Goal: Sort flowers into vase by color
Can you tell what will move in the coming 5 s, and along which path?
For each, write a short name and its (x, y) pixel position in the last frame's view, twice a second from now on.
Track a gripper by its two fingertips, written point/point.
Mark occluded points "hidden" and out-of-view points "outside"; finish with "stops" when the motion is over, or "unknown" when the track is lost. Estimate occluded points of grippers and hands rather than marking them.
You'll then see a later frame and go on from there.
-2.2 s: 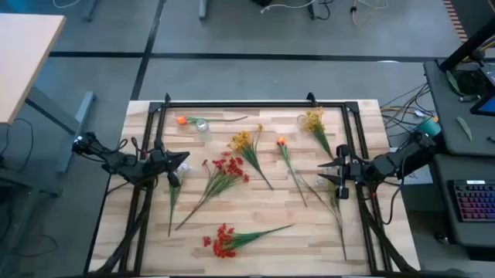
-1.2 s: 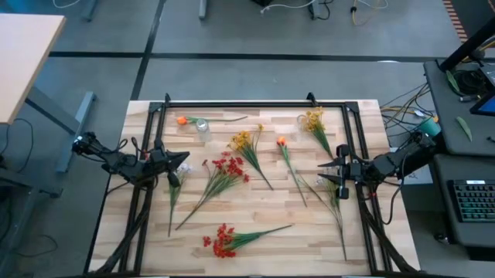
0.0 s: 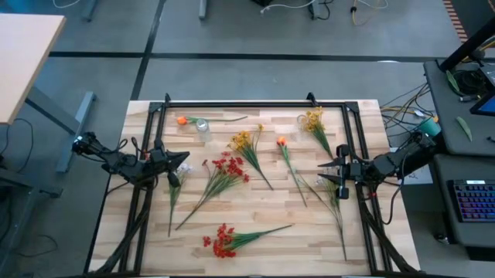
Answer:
robot's left gripper: (190, 153)/(190, 153) (190, 153)/(190, 153) (187, 149)/(187, 149) (185, 145)/(185, 145) (204, 166)/(204, 166) (217, 165)/(217, 165) (232, 212)/(232, 212) (236, 207)/(236, 207) (222, 192)/(222, 192) (203, 170)/(203, 170) (203, 161)/(203, 161)
robot's right gripper: (316, 175)/(316, 169) (316, 175)/(316, 169) (317, 175)/(317, 169) (317, 163)/(318, 160) (331, 156)/(335, 154) (329, 157)/(332, 154) (329, 157)/(332, 154) (329, 156)/(332, 153) (326, 183)/(330, 181) (332, 204)/(344, 198) (328, 213)/(343, 204)

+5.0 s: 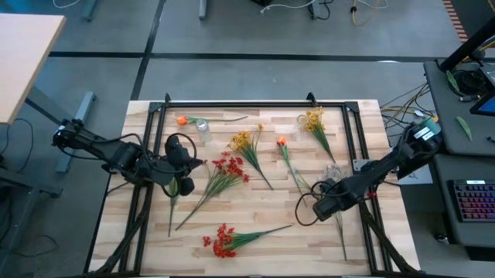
white flower spray with long branches: (331, 194) (330, 193) (330, 192) (333, 189) (302, 168) (268, 145) (230, 105) (217, 89) (215, 88) (214, 89) (214, 93)
robot's left gripper: (203, 161)/(203, 161) (205, 162)/(205, 162) (205, 159)/(205, 159) (205, 160)/(205, 160) (209, 163)/(209, 163) (206, 172)/(206, 172) (196, 177)/(196, 177) (191, 183)/(191, 183) stops
robot's right gripper: (328, 213)/(343, 204) (327, 212)/(337, 206) (332, 208)/(333, 207) (340, 201)/(341, 201) (293, 180)/(293, 180) (255, 156)/(255, 156) (222, 117)/(222, 117) (211, 98)/(211, 98) (207, 102)/(207, 102) (208, 101)/(208, 101) (207, 105)/(207, 105)

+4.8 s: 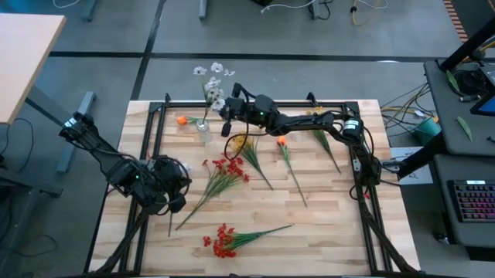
white flower spray with long branches: (213, 90) (215, 97) (212, 105) (206, 111) stops
compact white flower bunch: (176, 186) (176, 186) (176, 186) (176, 186) (176, 186) (176, 186) (176, 186) (177, 185) (177, 184) (178, 183) (199, 182)
robot's left gripper: (191, 181)/(191, 181) (191, 181)/(191, 181) (191, 181)/(191, 181) (192, 180)/(192, 180) (190, 179)/(190, 179) (180, 192)/(180, 192) (175, 195)/(180, 197) (169, 195)/(178, 198) (171, 194)/(175, 195) (172, 192)/(172, 192) (209, 198)/(209, 198)
robot's right gripper: (207, 103)/(207, 103) (207, 108)/(208, 103) (208, 118)/(211, 105) (218, 125)/(223, 109) (236, 124)/(243, 109) (268, 134)/(276, 120) (280, 141)/(288, 127) (280, 150)/(286, 134) (280, 152)/(286, 136) (280, 152)/(285, 136) (276, 171)/(277, 153)

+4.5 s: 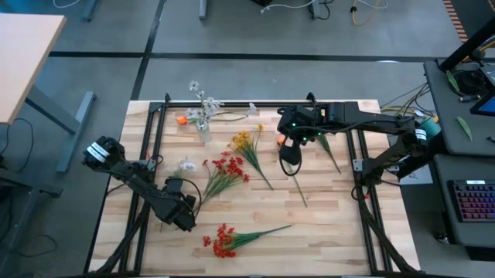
compact white flower bunch: (178, 183) (199, 182) (219, 181) (235, 180) (233, 179) (238, 167) (228, 125) (221, 109) (217, 110) (214, 114) (213, 113)
robot's left gripper: (172, 192)/(172, 192) (209, 198)/(209, 198) (235, 205)/(235, 205) (237, 179)/(237, 180) (237, 177)/(237, 178) (225, 170)/(228, 178) (198, 152)/(201, 158) (192, 142)/(199, 153) (204, 143)/(210, 158) (199, 140)/(204, 155) (197, 139)/(203, 152)
robot's right gripper: (280, 152)/(285, 136) (276, 171)/(277, 153) (253, 194)/(249, 175) (240, 191)/(238, 171) (228, 186)/(228, 173) (228, 175)/(228, 175) (219, 128)/(219, 127) (212, 114)/(212, 113) (214, 119)/(214, 118) (212, 122)/(212, 122) (205, 115)/(205, 115)

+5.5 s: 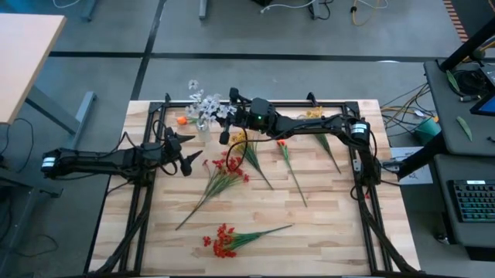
robot's left gripper: (195, 137)/(202, 150) (195, 137)/(202, 150) (193, 136)/(201, 147) (190, 126)/(200, 135) (194, 126)/(203, 137) (197, 124)/(206, 133) (200, 125)/(209, 134) stops

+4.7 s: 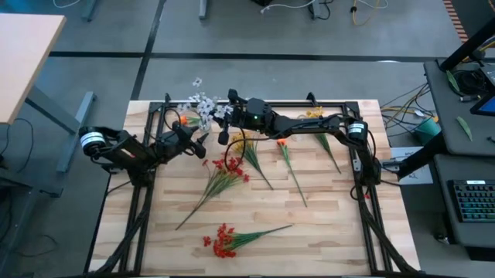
compact white flower bunch: (210, 112) (210, 114) (210, 116) (210, 120) (210, 117) (209, 117) (205, 111) (196, 110) (197, 110) (193, 109) (193, 109)
robot's right gripper: (204, 113)/(204, 112) (204, 114)/(204, 113) (204, 120)/(206, 110) (211, 125)/(213, 114) (208, 116)/(209, 114) (208, 113)/(208, 113) (204, 112)/(204, 112) (197, 116)/(198, 113) (200, 124)/(203, 111) (202, 127)/(206, 110) (209, 127)/(213, 109)

